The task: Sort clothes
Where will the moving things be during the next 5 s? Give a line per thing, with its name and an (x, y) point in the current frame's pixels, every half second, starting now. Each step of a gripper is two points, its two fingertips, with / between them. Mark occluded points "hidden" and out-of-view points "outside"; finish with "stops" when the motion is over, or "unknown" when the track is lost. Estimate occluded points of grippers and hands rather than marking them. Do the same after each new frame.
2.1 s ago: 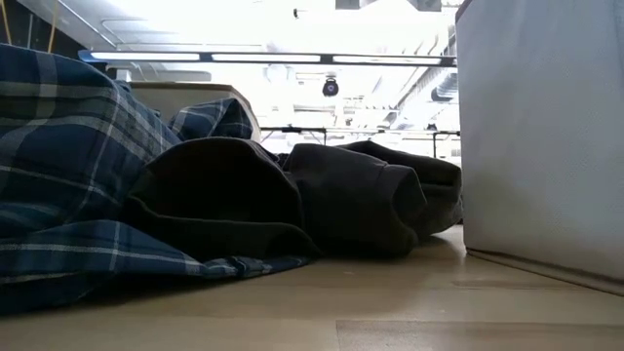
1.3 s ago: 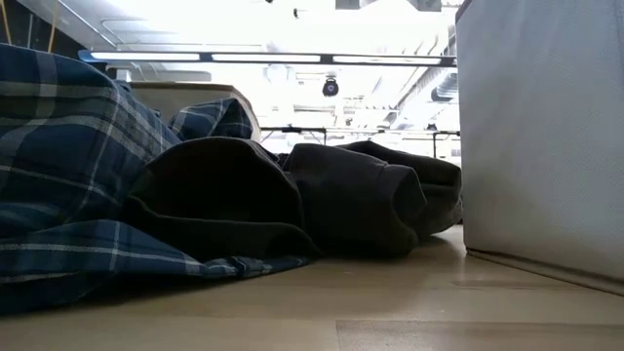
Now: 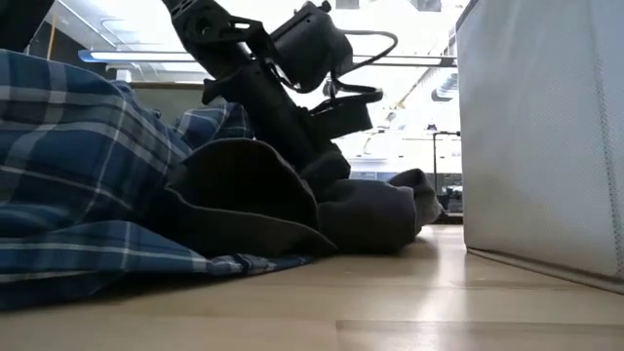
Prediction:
dark gray garment: (288, 205) (307, 176) (300, 66) (228, 36) (174, 61) (170, 86) hidden hidden hidden hidden hidden
robot's left gripper: (343, 249)/(344, 254) (364, 104)/(365, 104) outside outside (184, 26)/(185, 26) (184, 139)/(184, 139) (167, 153)/(174, 162) (195, 84)/(204, 78) (175, 169)/(182, 166) (199, 67)/(204, 62) outside
robot's right gripper: (580, 133)/(572, 149) (569, 127)/(563, 143) (563, 123)/(558, 140) (557, 120)/(551, 136) (557, 120)/(551, 136) (557, 121)/(551, 135) (557, 120)/(550, 135) (556, 119)/(551, 135) (546, 110)/(543, 127) (548, 110)/(544, 127) (543, 106)/(540, 124)

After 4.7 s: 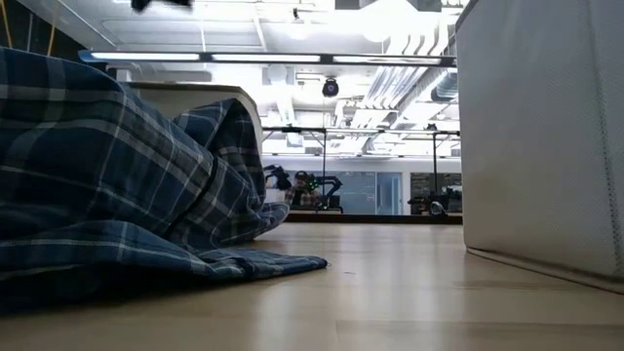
blue plaid shirt: (115, 183) (115, 183) (115, 183) (115, 184) (124, 184) (148, 131) (175, 81) (154, 74) (133, 83) (154, 98) (152, 105)
off-white fabric bin: (544, 138) (544, 138) (544, 138) (544, 138) (544, 138) (544, 138) (544, 138) (544, 138) (537, 138) (528, 139) (521, 139)
robot's left gripper: (193, 4)/outside outside outside (54, 92)/(34, 73) (39, 238)/(40, 244) outside outside outside outside (198, 27)/(198, 27) (192, 159)/(193, 159)
robot's right gripper: (548, 110)/(544, 127) (542, 102)/(539, 121) (543, 101)/(539, 120) (544, 100)/(538, 118) (543, 99)/(536, 116) (539, 92)/(533, 111) (539, 92)/(533, 111) (538, 91)/(533, 111) (507, 124)/(503, 135) (498, 149)/(485, 154) (466, 157)/(459, 159)

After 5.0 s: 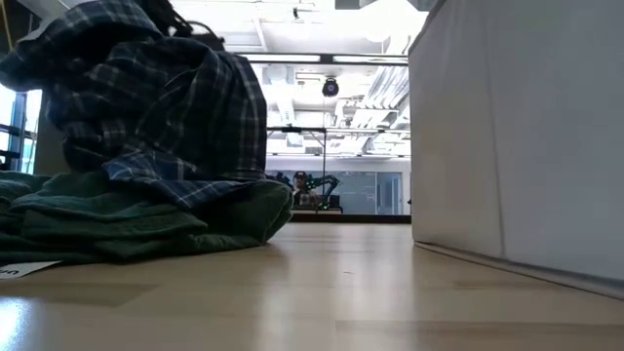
blue plaid shirt: (152, 105) (152, 105) (152, 105) (156, 113) (160, 119) (162, 118) (162, 116) (155, 119) (150, 122) (155, 124) (174, 133)
beige fabric bin: (149, 158) (149, 158) (149, 158) (149, 158) (149, 158) (149, 158) (149, 158) (148, 158) (147, 158) (151, 158) (168, 159)
robot's left gripper: (192, 159)/(193, 159) (207, 81)/(218, 77) outside (169, 80)/(170, 79) (198, 152)/(198, 152) (205, 65)/(205, 65) (176, 63)/(176, 63) (149, 187)/(149, 187) (173, 101)/(181, 103) (136, 81)/(146, 76) (172, 183)/(174, 182)
robot's right gripper: (466, 157)/(459, 159) (466, 156)/(459, 159) (466, 155)/(460, 160) (466, 155)/(461, 160) (467, 156)/(461, 161) (466, 156)/(461, 160) (464, 155)/(459, 159) (463, 153)/(458, 158) (461, 152)/(457, 157) (457, 149)/(453, 154) (454, 146)/(451, 151)

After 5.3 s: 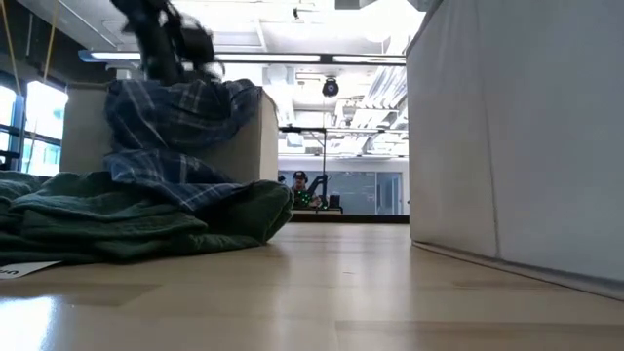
blue plaid shirt: (176, 131) (174, 129) (174, 129) (174, 130) (175, 131) (186, 121) (195, 99) (184, 90) (186, 105) (186, 115) (189, 94)
dark green garment: (138, 216) (138, 216) (138, 216) (138, 216) (140, 215) (150, 181) (154, 139) (138, 158) (140, 178) (144, 189) (144, 191)
robot's left gripper: (178, 142)/(179, 141) (183, 30)/(185, 27) outside (132, 141)/(132, 140) (133, 206)/(146, 207) (205, 53)/(205, 52) outside (121, 16)/(121, 16) (114, 48)/(118, 27) (153, 107)/(152, 106) (186, 47)/(186, 47)

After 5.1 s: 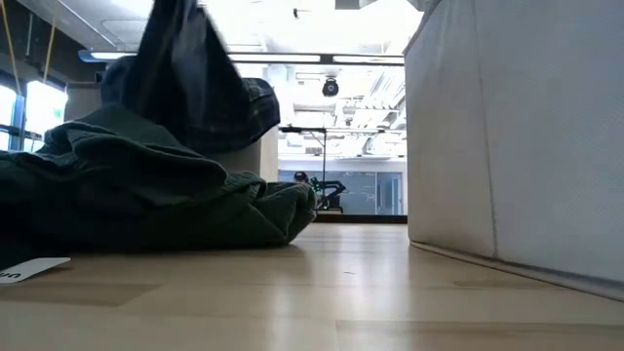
blue plaid shirt: (190, 89) (204, 100) (202, 118) stops
robot's left gripper: (202, 12)/(202, 12) (172, 8)/(172, 8) (204, 158)/(204, 158) (216, 111)/(223, 108) (210, 22)/(209, 15) (124, 94)/(125, 92) (166, 114)/(178, 109) (230, 52)/(230, 51) (201, 24)/(201, 24) (128, 133)/(131, 131) (142, 176)/(157, 168)
robot's right gripper: (446, 139)/(444, 146) (446, 139)/(443, 146) (447, 140)/(443, 145) (447, 140)/(443, 146) (447, 140)/(444, 146) (445, 137)/(442, 144) (444, 136)/(441, 143) (445, 136)/(442, 143) (450, 133)/(448, 143) (437, 126)/(438, 138) (425, 130)/(426, 139)

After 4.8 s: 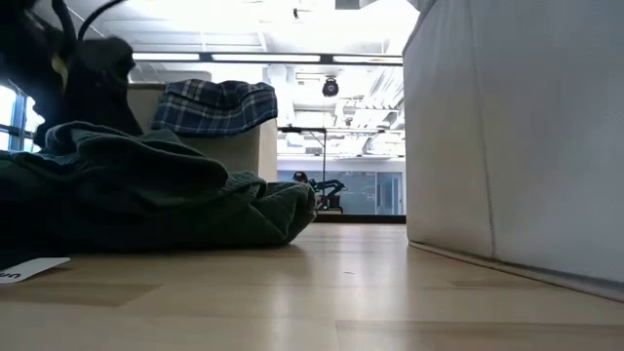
blue plaid shirt: (199, 115) (199, 115) (200, 105) (197, 91) (189, 110) hidden hidden hidden hidden hidden hidden
dark green garment: (144, 193) (144, 192) (144, 192) (144, 192) (144, 192) (144, 192) (144, 192) (144, 192) (144, 192) (144, 192) (154, 206)
robot's left gripper: (140, 163)/(151, 154) (173, 141)/(188, 133) (201, 85)/(215, 77) (207, 0)/(207, 0) (196, 133)/(196, 133) (195, 184)/(197, 184) (205, 88)/(217, 81) (159, 58)/(165, 52) (161, 28)/(153, 4) (197, 165)/(202, 155) (164, 248)/(165, 250)
robot's right gripper: (436, 127)/(436, 137) (416, 134)/(419, 142) (417, 134)/(420, 142) (416, 132)/(419, 141) (416, 133)/(419, 142) (417, 134)/(418, 142) (422, 135)/(422, 144) (422, 135)/(422, 145) (421, 134)/(423, 145) stops

